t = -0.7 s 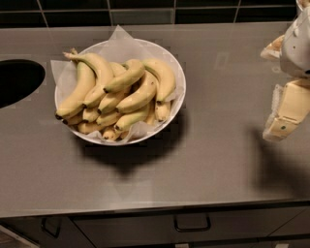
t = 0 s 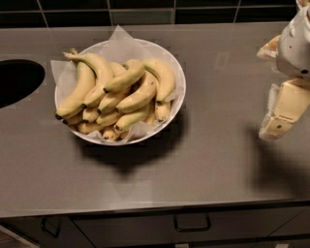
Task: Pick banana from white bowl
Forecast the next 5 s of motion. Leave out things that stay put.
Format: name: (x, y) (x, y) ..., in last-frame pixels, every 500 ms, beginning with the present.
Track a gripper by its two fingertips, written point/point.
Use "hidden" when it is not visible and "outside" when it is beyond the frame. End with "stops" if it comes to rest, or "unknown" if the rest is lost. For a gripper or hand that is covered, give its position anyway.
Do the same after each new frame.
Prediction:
robot gripper: (259, 55)/(263, 137) (234, 57)/(243, 135) (209, 58)/(222, 134) (192, 49)/(210, 127) (177, 44)/(200, 123) (164, 42)/(191, 121) (152, 41)/(181, 118) (132, 42)/(166, 118) (122, 47)/(155, 114) (118, 54)/(146, 107) (114, 63)/(136, 100)

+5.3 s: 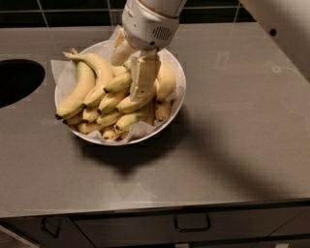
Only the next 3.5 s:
yellow banana: (126, 76) (126, 76) (126, 76) (124, 77) (121, 76) (118, 71) (114, 61) (101, 41)
robot gripper: (113, 64)/(134, 99) (114, 70)/(130, 97) (114, 74)/(128, 97) (113, 76)/(124, 95) (111, 75)/(120, 91) (109, 69)/(117, 86) (103, 55)/(111, 74) (90, 41)/(102, 60)

